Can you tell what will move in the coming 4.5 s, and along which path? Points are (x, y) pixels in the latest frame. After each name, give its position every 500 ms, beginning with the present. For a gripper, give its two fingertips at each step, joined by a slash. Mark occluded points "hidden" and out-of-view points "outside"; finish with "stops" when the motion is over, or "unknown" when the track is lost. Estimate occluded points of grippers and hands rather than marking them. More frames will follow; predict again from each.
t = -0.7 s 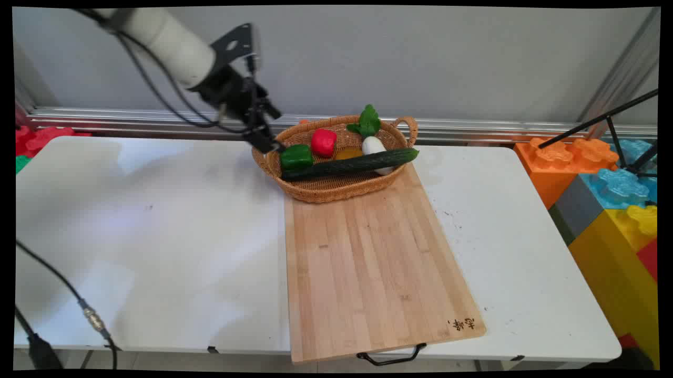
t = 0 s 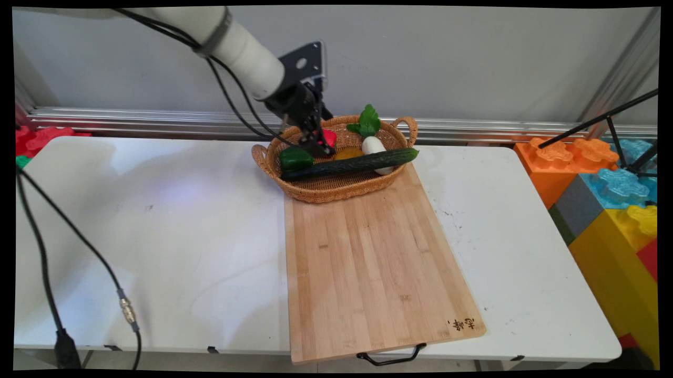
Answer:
long green cucumber: (352, 165) (352, 165) (352, 165) (352, 165) (354, 161) (367, 149) (392, 166) (394, 219) (389, 260) (384, 285)
black robot gripper: (328, 158)/(333, 150) (334, 167)/(338, 158) (339, 177)/(342, 165) (343, 179)/(345, 165) (350, 171)/(349, 159) (370, 156)/(368, 144) (402, 172)/(397, 159) (412, 223)/(405, 209) (410, 264)/(403, 251) (405, 289)/(398, 276)

